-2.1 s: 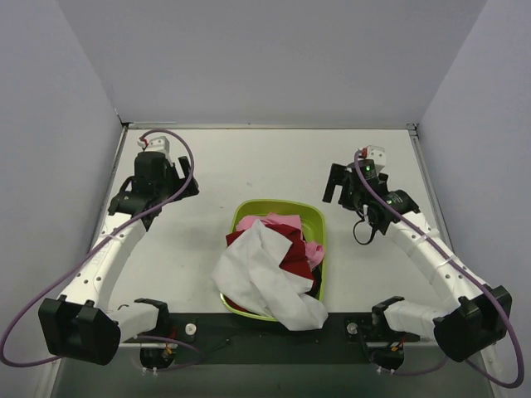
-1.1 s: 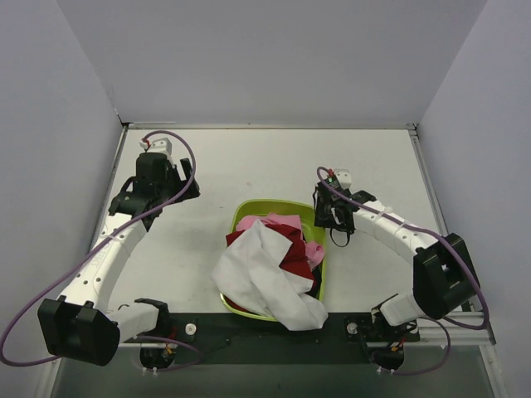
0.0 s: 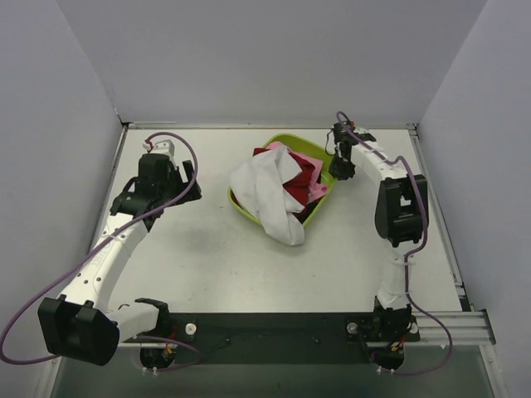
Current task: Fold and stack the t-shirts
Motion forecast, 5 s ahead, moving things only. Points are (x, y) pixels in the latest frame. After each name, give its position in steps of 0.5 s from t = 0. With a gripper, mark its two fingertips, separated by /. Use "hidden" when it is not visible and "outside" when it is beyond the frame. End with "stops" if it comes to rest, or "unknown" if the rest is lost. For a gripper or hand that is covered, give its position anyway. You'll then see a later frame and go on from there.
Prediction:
green plastic basket: (282, 183) (233, 187) (229, 187) (229, 187) (226, 185) (218, 180) (180, 163) (169, 153) stops
white t-shirt: (269, 192) (221, 197) (217, 197) (217, 197) (214, 195) (206, 190) (174, 173) (162, 164) stops
red t-shirt: (279, 182) (228, 186) (224, 187) (224, 187) (221, 184) (213, 179) (174, 164) (163, 157) stops
pink t-shirt: (300, 170) (247, 170) (243, 170) (243, 170) (239, 167) (230, 162) (187, 146) (175, 140) stops
robot's left gripper: (173, 195)/(199, 189) (175, 196)/(200, 191) (217, 188)/(242, 190) (256, 199)/(279, 208) (260, 202)/(276, 209) (250, 199)/(252, 200) (215, 176)/(217, 177) (197, 166)/(214, 169) (176, 149)/(203, 148) (144, 176)/(168, 167) (156, 173)/(157, 172)
robot's right gripper: (335, 178)/(338, 180) (273, 166)/(283, 170) (285, 149)/(313, 156) (315, 182)/(346, 190) (316, 189)/(346, 197) (309, 194)/(338, 202) (302, 196)/(331, 203) (300, 199)/(328, 205) (292, 205)/(320, 210) (292, 212)/(320, 216) (292, 213)/(320, 217)

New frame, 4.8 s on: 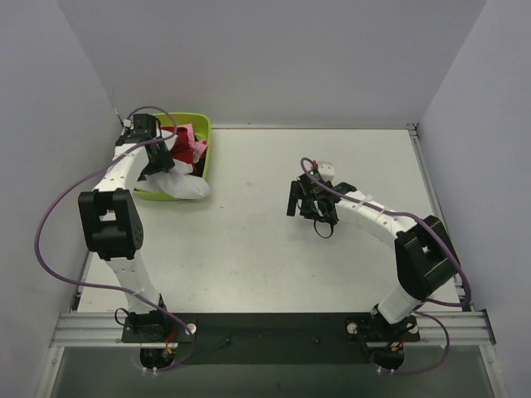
white t-shirt: (162, 167) (173, 169) (253, 171) (283, 228) (284, 245) (283, 245) (283, 245) (284, 238) (300, 209) (330, 228) (311, 218)
robot's left gripper: (145, 179)/(166, 171) (154, 167)/(154, 167) (222, 104)/(222, 104) (254, 221)/(277, 229) (236, 198)/(267, 202) (218, 218)/(248, 221) (216, 217)/(246, 220) (213, 218)/(243, 220) (209, 213)/(240, 214) (236, 213)/(264, 216) (234, 205)/(264, 208)
robot's right gripper: (292, 213)/(320, 217) (288, 215)/(317, 218) (311, 199)/(342, 204) (345, 199)/(380, 207) (318, 217)/(349, 220) (285, 236)/(311, 234) (288, 240)/(294, 240) (280, 213)/(283, 213) (306, 148)/(309, 147) (396, 198)/(399, 198) (278, 120)/(281, 120)

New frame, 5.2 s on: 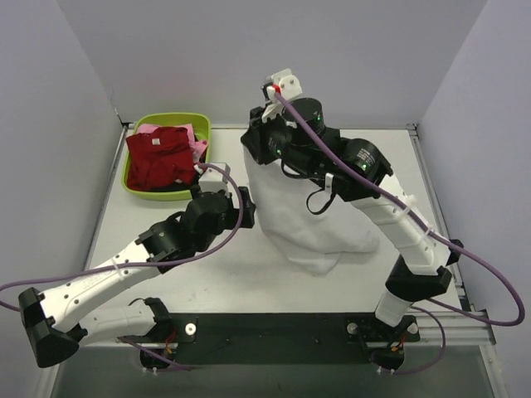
white t-shirt: (304, 214) (299, 220) (297, 264) (295, 272) (298, 268) (299, 266) (300, 265) (300, 265) (300, 265) (296, 248) (297, 221)
robot's left gripper: (224, 203)/(254, 205) (217, 208)/(246, 210) (233, 219)/(261, 223) (258, 235)/(281, 243) (284, 236)/(286, 237) (284, 222)/(284, 222) (277, 176)/(285, 177) (296, 220)/(310, 224) (304, 229)/(313, 232) (309, 231)/(309, 231) (282, 150)/(282, 150)
robot's right gripper: (243, 136)/(246, 135) (390, 155)/(393, 154) (370, 209)/(373, 209) (358, 215)/(361, 215) (362, 220)/(365, 221) (361, 220)/(364, 221) (353, 215)/(356, 215) (354, 219)/(356, 220) (354, 222)/(357, 222) (354, 223)/(356, 223) (352, 197)/(355, 197)

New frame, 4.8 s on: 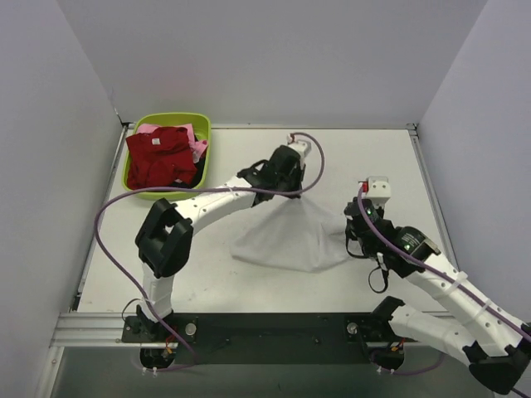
white t-shirt: (294, 237) (302, 196) (297, 216) (291, 241) (290, 242) (290, 242) (290, 242) (290, 240) (285, 240) stops
robot's left gripper: (300, 189)/(300, 189) (252, 182)/(252, 182) (223, 256)/(250, 259) (236, 208)/(262, 210) (232, 219)/(242, 220) (229, 231)/(241, 232) (237, 230)/(237, 230) (211, 213)/(211, 213) (175, 246)/(201, 233) (238, 238)/(265, 237) (235, 233)/(261, 233)
robot's right gripper: (353, 219)/(356, 219) (374, 200)/(376, 201) (349, 251)/(379, 255) (340, 232)/(369, 236) (337, 234)/(364, 238) (335, 236)/(361, 239) (337, 239)/(363, 241) (335, 241)/(360, 244) (331, 244)/(357, 245) (332, 244)/(357, 245) (316, 227)/(341, 228)

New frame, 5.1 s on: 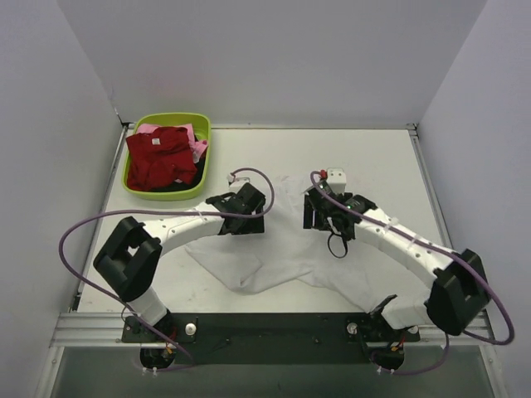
white t-shirt: (285, 240) (285, 239) (287, 236) (292, 220) (293, 205) (289, 209) (290, 221) (289, 218) stops
robot's left gripper: (230, 230)/(256, 228) (218, 229)/(243, 226) (233, 221)/(238, 221) (242, 208)/(242, 208) (238, 158)/(238, 158) (240, 158)/(240, 158) (227, 178)/(248, 177) (201, 175)/(229, 170) (195, 252)/(221, 246) (206, 270)/(226, 265) (209, 269)/(227, 264)
robot's right gripper: (312, 221)/(336, 222) (294, 218)/(316, 219) (300, 220)/(306, 220) (313, 207)/(315, 207) (335, 170)/(337, 170) (346, 169)/(349, 169) (330, 174)/(359, 179) (341, 175)/(376, 184) (348, 228)/(381, 239) (345, 237)/(378, 247) (345, 239)/(377, 249)

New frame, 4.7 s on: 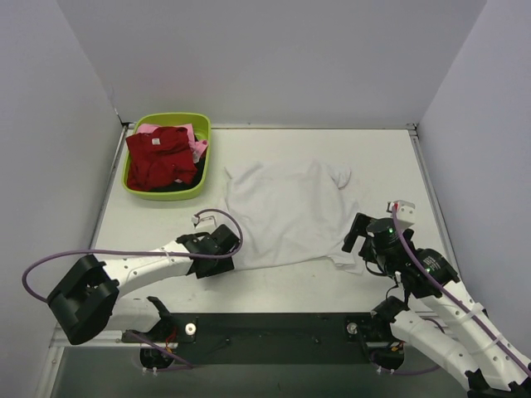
white t-shirt: (288, 216) (288, 216) (288, 216) (284, 216) (280, 216) (279, 216) (278, 216) (275, 216) (274, 204) (289, 189) (297, 206)
robot's left gripper: (209, 271)/(227, 266) (214, 265)/(220, 263) (216, 262)/(216, 262) (198, 248)/(198, 248) (195, 249)/(195, 249) (194, 249)/(194, 249) (191, 248)/(191, 248) (188, 249)/(188, 249) (190, 205)/(190, 205) (163, 142)/(163, 142) (111, 114)/(111, 114)
robot's right gripper: (345, 239)/(378, 249) (345, 239)/(377, 249) (340, 252)/(372, 262) (340, 264)/(368, 275) (344, 277)/(366, 286) (344, 279)/(361, 287) (347, 280)/(359, 286) (349, 278)/(351, 279) (356, 200)/(359, 201) (409, 149)/(412, 150) (506, 163)/(508, 161)

